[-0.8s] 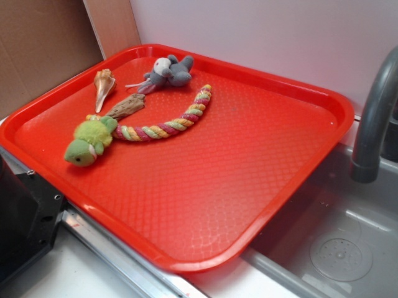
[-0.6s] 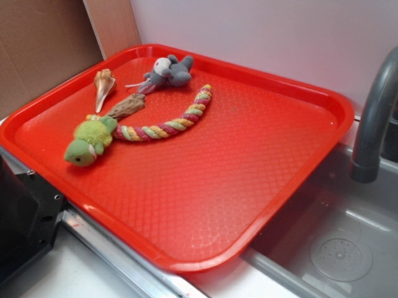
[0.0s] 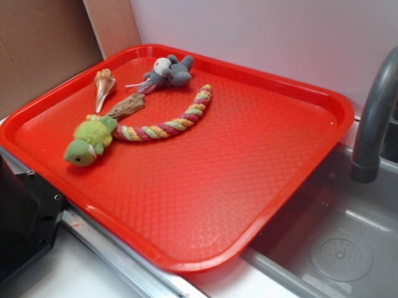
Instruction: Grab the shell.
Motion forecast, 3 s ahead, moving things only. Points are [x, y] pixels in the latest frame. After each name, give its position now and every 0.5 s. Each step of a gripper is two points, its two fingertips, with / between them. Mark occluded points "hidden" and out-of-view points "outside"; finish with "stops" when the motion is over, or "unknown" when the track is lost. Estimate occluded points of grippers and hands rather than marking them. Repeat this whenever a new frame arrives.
tan spiral seashell: [104, 87] [104, 87] [104, 87] [104, 87] [104, 87] [102, 79] [95, 57]
robot's right gripper: outside [44, 28]/[90, 22] [69, 54]/[109, 48] [86, 83]/[123, 78] [95, 92]/[127, 89] [93, 94]/[122, 91] [102, 40]/[135, 34]

